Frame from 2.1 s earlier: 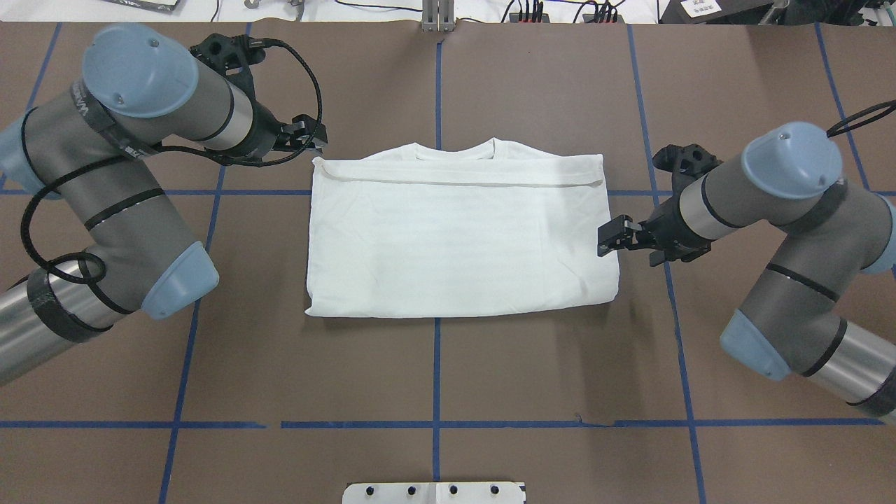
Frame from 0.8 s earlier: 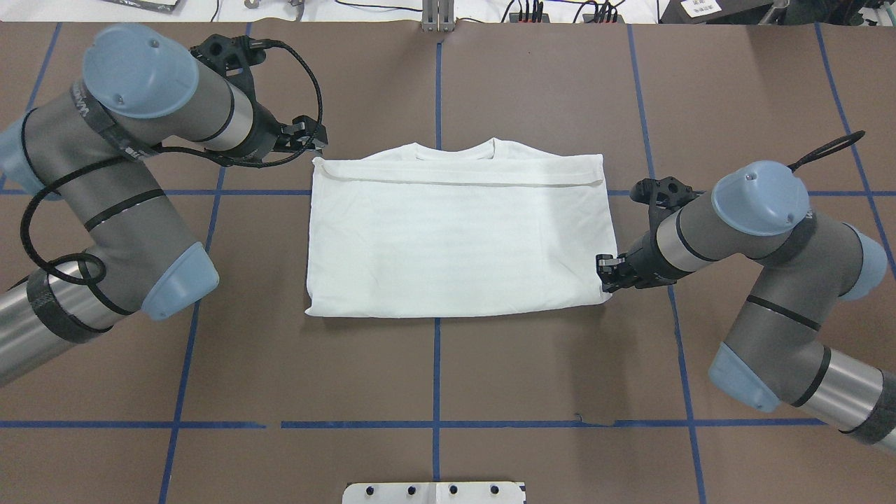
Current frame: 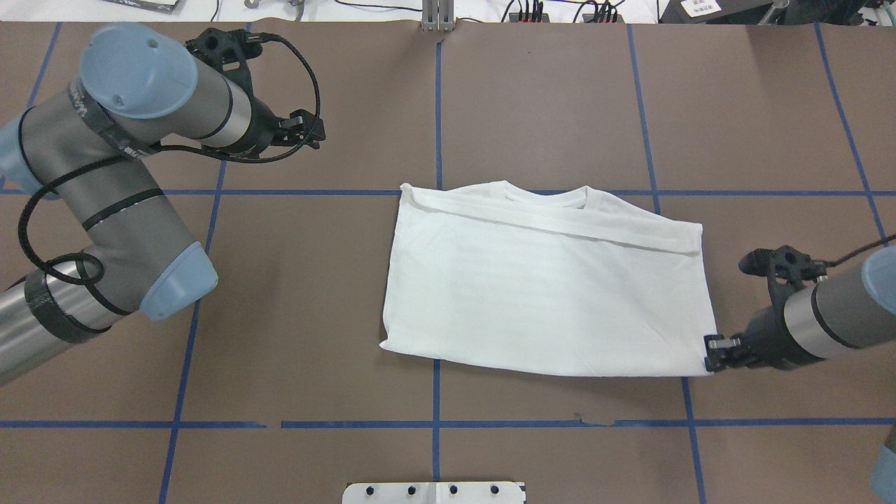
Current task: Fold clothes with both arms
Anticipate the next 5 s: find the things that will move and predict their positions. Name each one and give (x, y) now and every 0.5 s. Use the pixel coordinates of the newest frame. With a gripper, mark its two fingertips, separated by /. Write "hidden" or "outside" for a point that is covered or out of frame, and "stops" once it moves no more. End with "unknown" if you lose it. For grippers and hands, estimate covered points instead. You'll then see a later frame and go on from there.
white folded T-shirt: (546, 283) (595, 359) (602, 375) (602, 375) (602, 375) (602, 375) (602, 375) (602, 375) (603, 374) (563, 353) (498, 298)
robot's left gripper: (260, 154)/(315, 144) (261, 148)/(317, 137) (275, 159)/(330, 150) (318, 226)/(372, 215) (389, 360)/(440, 339) (420, 375)/(462, 356) (421, 372)/(461, 354) (423, 365)/(457, 350) (440, 350)/(441, 349) (409, 277)/(411, 276) (368, 189)/(369, 188)
robot's right gripper: (703, 361)/(703, 361) outside outside (621, 416)/(676, 420) (627, 297)/(679, 311) (628, 283)/(680, 299) (630, 283)/(682, 299) (631, 284)/(684, 299) (634, 282)/(686, 298) (637, 276)/(689, 293) (636, 271)/(688, 289)

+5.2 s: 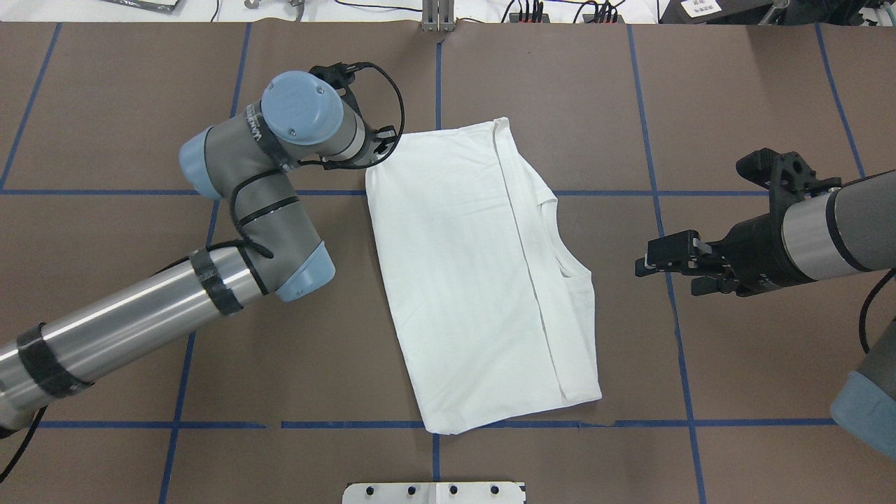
white folded T-shirt: (479, 279) (460, 241) (460, 241) (459, 241) (459, 241) (459, 241) (459, 241) (459, 241) (461, 241) (473, 240) (480, 239)
robot's left gripper: (372, 158)/(374, 157) (382, 109)/(383, 109) (350, 87)/(386, 77) (313, 101)/(358, 89) (281, 128)/(331, 116) (277, 138)/(329, 127) (281, 140)/(332, 129) (283, 141)/(335, 131) (285, 143)/(337, 132) (293, 149)/(344, 138) (302, 154)/(353, 144)
robot's right gripper: (637, 270)/(689, 287) (638, 262)/(690, 280) (629, 261)/(681, 276) (575, 252)/(633, 258) (510, 223)/(566, 223) (493, 235)/(544, 228) (499, 256)/(549, 248) (510, 262)/(559, 253) (517, 264)/(566, 253) (539, 260)/(589, 249) (579, 258)/(629, 243)

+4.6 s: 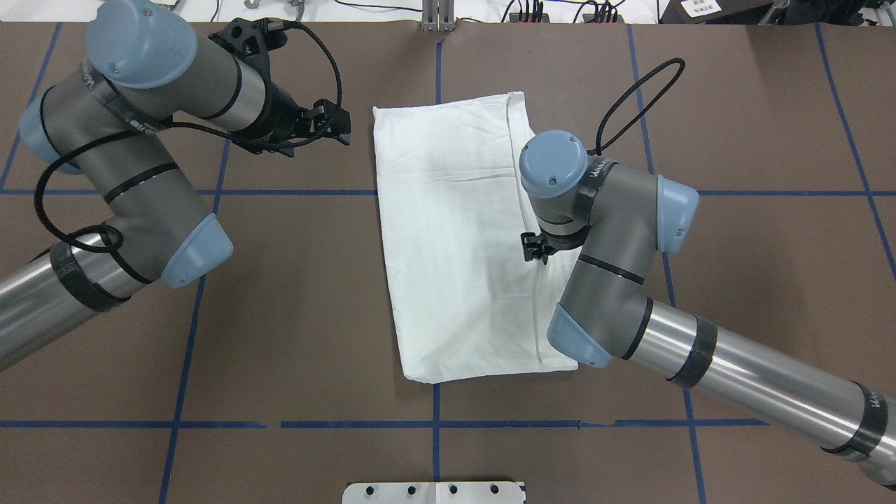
robot's left gripper: (295, 150)/(347, 140) (305, 156)/(356, 145) (312, 158)/(363, 146) (317, 152)/(369, 140) (328, 143)/(381, 131) (333, 141)/(386, 130) (334, 141)/(387, 129) (332, 151)/(385, 140) (350, 236)/(401, 221) (366, 354)/(417, 332) (386, 406)/(432, 384)
robot's right gripper: (549, 260)/(599, 248) (585, 258)/(635, 243) (582, 246)/(633, 229) (552, 257)/(602, 240) (567, 289)/(618, 272) (603, 333)/(655, 316) (580, 338)/(634, 322) (560, 329)/(613, 313) (540, 319)/(594, 308) (533, 312)/(589, 303) (538, 302)/(594, 294)

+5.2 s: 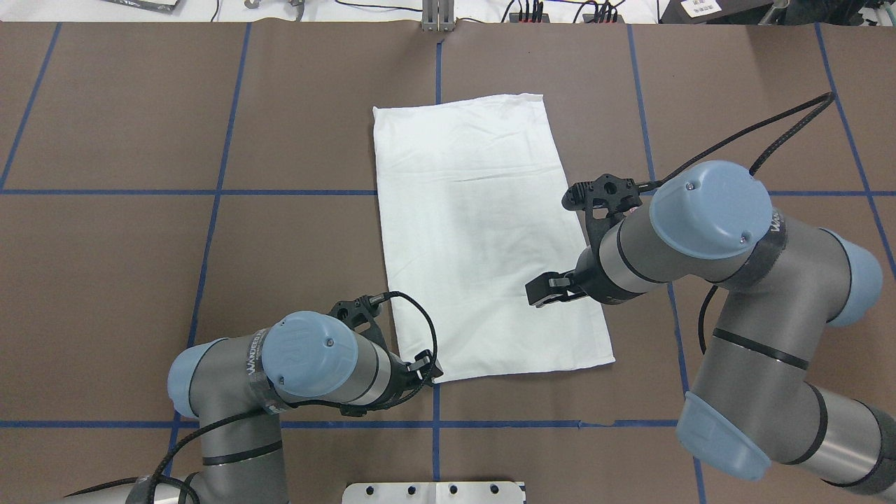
robot's left gripper: (388, 401)/(431, 380) (391, 377)/(431, 357) (407, 370)/(443, 353) (413, 368)/(441, 355) (412, 369)/(438, 355) (413, 368)/(437, 356) (416, 367)/(433, 359) (419, 353)/(421, 352) (398, 344)/(400, 343) (393, 340)/(395, 339) (393, 339)/(395, 338)
robot's right gripper: (538, 301)/(595, 293) (543, 297)/(600, 290) (549, 292)/(606, 285) (553, 286)/(610, 280) (555, 286)/(612, 280) (558, 286)/(615, 281) (558, 286)/(615, 280) (555, 286)/(612, 282) (534, 319)/(592, 325) (523, 339)/(577, 362) (509, 343)/(558, 372)

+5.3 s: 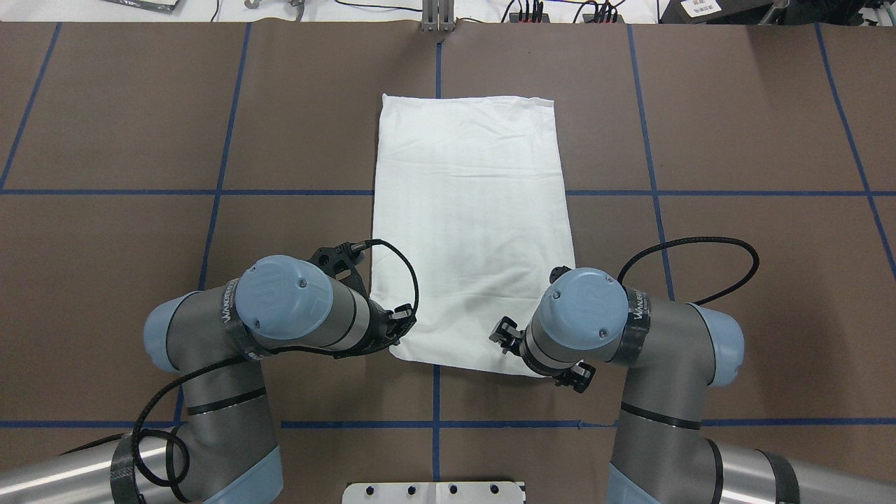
white folded T-shirt: (472, 235) (472, 235) (472, 235) (472, 235) (472, 235) (472, 235) (472, 235) (472, 235) (473, 234) (472, 234) (460, 260)
robot's left gripper: (393, 339)/(395, 338) (394, 339)/(396, 338) (393, 339)/(395, 338) (393, 339)/(396, 338) (394, 338)/(396, 337) (393, 337)/(395, 337) (393, 337)/(395, 336) (393, 337)/(395, 336) (393, 336)/(395, 335) (393, 336)/(395, 335) (375, 357)/(377, 356)
robot's right gripper: (508, 350)/(557, 378) (511, 358)/(559, 385) (511, 364)/(559, 392) (510, 364)/(557, 391) (509, 354)/(557, 381) (511, 353)/(556, 378) (514, 356)/(551, 376) (517, 358)/(546, 374) (523, 359)/(527, 362) (517, 347)/(522, 350) (513, 354)/(518, 356)

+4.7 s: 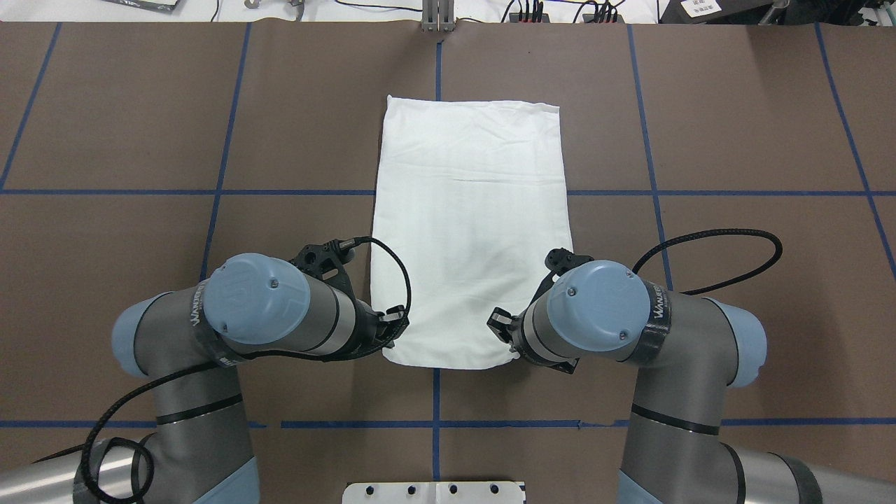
white folded T-shirt: (470, 234) (449, 285) (430, 341) (425, 326) (422, 311) (421, 297) (419, 282) (418, 275) (416, 269) stops
robot's left gripper: (387, 342)/(389, 341) (364, 392)/(366, 391) (349, 477)/(352, 476) (339, 415)/(342, 413) (337, 306)/(340, 304) (336, 257)/(338, 256) (335, 239)/(338, 238) (331, 236)/(343, 229) (291, 221)/(340, 192) (260, 191)/(311, 164) (235, 176)/(288, 153)
robot's right gripper: (515, 347)/(520, 350) (510, 376)/(515, 379) (499, 437)/(504, 440) (490, 386)/(495, 388) (492, 285)/(497, 286) (472, 221)/(477, 222) (466, 206)/(471, 208) (454, 202)/(470, 207) (439, 195)/(486, 210) (430, 209)/(483, 218) (428, 227)/(478, 215)

